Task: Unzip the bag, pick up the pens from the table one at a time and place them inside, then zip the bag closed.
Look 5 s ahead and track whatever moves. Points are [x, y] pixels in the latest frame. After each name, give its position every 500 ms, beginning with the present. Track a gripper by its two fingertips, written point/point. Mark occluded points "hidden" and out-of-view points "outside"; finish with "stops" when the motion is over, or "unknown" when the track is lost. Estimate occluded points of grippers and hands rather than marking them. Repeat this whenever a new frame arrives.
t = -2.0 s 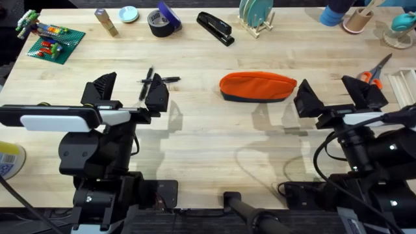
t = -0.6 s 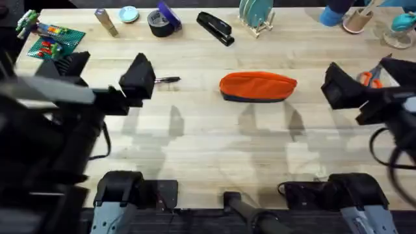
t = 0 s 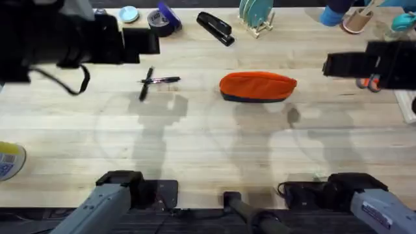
robot's left gripper: [104, 43]/[147, 44] [117, 45]/[155, 44] [131, 30]/[167, 41] [178, 13]/[197, 48] [208, 31]/[214, 61] [227, 53]/[227, 78] [235, 65]/[234, 84] [234, 73]/[234, 76] stops
robot's right gripper: [329, 66]/[371, 68] [321, 64]/[360, 67] [321, 64]/[360, 67] [321, 64]/[361, 67] [321, 64]/[361, 67] [321, 64]/[361, 67] [321, 64]/[360, 67] [321, 64]/[360, 68] [321, 65]/[360, 69] [315, 62]/[350, 70] [320, 49]/[343, 68]

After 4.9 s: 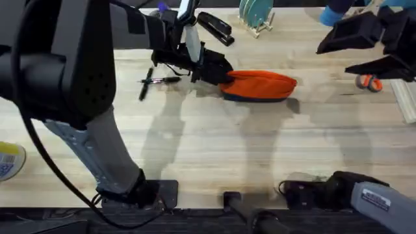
robot's right gripper: [322, 49]/[348, 67] [321, 49]/[335, 71] [307, 62]/[319, 80] [298, 67]/[307, 84] [295, 68]/[302, 87] [288, 68]/[296, 87] [285, 65]/[294, 85] [285, 71]/[291, 83] [289, 78]/[289, 78] stops

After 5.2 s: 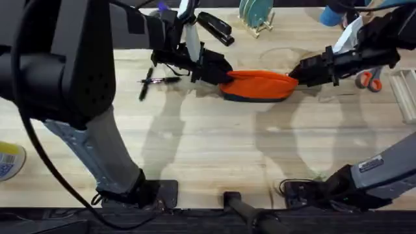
robot's right gripper: [289, 78]/[289, 79] [293, 71]/[293, 71] [294, 70]/[294, 70] [300, 65]/[300, 65] [299, 64]/[299, 64] [287, 58]/[287, 58] [272, 58]/[272, 58] [254, 58]/[254, 58] [240, 57]/[240, 57] [235, 54]/[235, 54] [235, 54]/[235, 54]

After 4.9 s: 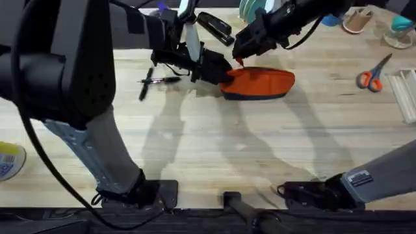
robot's left gripper: [234, 75]/[234, 75] [234, 75]/[234, 75] [234, 75]/[234, 75] [234, 68]/[234, 82] [230, 63]/[231, 83] [219, 44]/[225, 66] [206, 39]/[216, 65] [188, 44]/[203, 75] [185, 48]/[200, 80] [185, 45]/[200, 77] [184, 41]/[200, 74]
robot's right gripper: [235, 54]/[235, 54] [233, 53]/[235, 54] [220, 49]/[242, 56] [224, 54]/[247, 60] [241, 42]/[264, 50] [265, 46]/[294, 50] [289, 51]/[306, 50] [312, 61]/[312, 61] [335, 38]/[335, 38] [336, 34]/[336, 34] [335, 28]/[335, 28]

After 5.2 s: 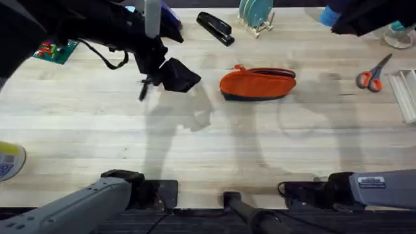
robot's right gripper: [333, 27]/[333, 27] [311, 37]/[311, 37] [301, 52]/[301, 52] [293, 65]/[293, 65] [289, 65]/[289, 65] [282, 73]/[282, 73] [277, 79]/[277, 79] [276, 80]/[276, 80] [272, 88]/[274, 73] [272, 88]/[274, 73] [277, 81]/[281, 62]

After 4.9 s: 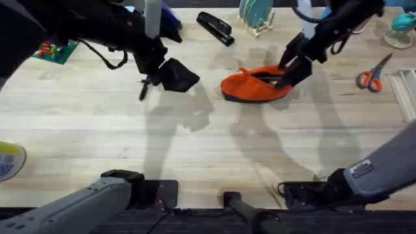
robot's left gripper: [182, 42]/[198, 74] [181, 42]/[197, 74] [181, 42]/[198, 73] [169, 45]/[192, 70] [163, 46]/[188, 69] [156, 42]/[184, 63] [142, 43]/[176, 55] [137, 45]/[170, 63] [135, 44]/[160, 72] [150, 60]/[162, 86] [155, 73]/[161, 94]
robot's right gripper: [275, 84]/[278, 67] [287, 71]/[294, 48] [296, 64]/[311, 38] [304, 63]/[323, 38] stops

